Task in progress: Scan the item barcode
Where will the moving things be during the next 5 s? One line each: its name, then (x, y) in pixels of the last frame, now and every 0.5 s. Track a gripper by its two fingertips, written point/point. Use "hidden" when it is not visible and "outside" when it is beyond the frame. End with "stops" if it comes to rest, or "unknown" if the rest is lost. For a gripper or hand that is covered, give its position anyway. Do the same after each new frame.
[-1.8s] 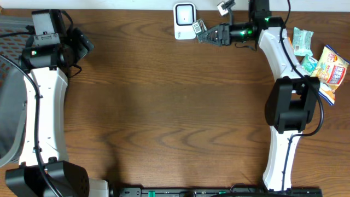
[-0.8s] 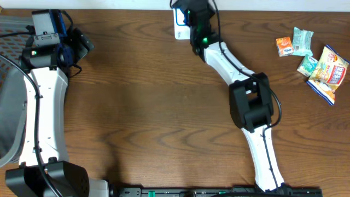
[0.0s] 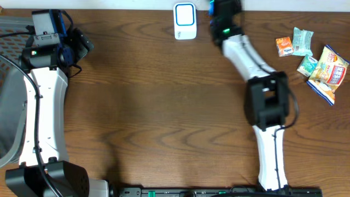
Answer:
robot's right gripper: outside (283, 34)/(307, 29) (277, 36)/(307, 34) (267, 54)/(300, 52) (254, 92)/(287, 89) (248, 102)/(279, 100) (244, 97)/(274, 90) (242, 112)/(271, 104) (243, 118)/(273, 110) (246, 113)/(277, 106) (252, 113)/(283, 110)

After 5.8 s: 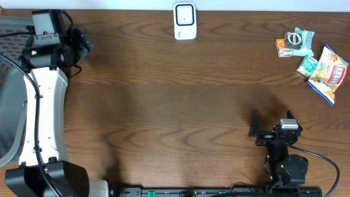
robot's left gripper: (59, 60)/(83, 42) (59, 60)/(83, 42) (59, 60)/(83, 42) (59, 60)/(83, 42) (72, 75)/(97, 61) (86, 94)/(114, 89) (93, 95)/(120, 93) (93, 100)/(121, 98) (92, 103)/(121, 103) (96, 106)/(124, 107) (96, 116)/(123, 116)

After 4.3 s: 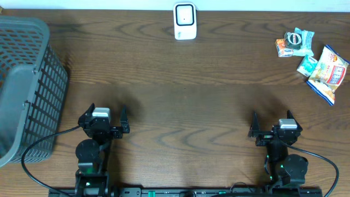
robot's left gripper: (94, 103)/(123, 104) (97, 113)/(125, 114) (94, 115)/(121, 115) (90, 112)/(119, 112) stops

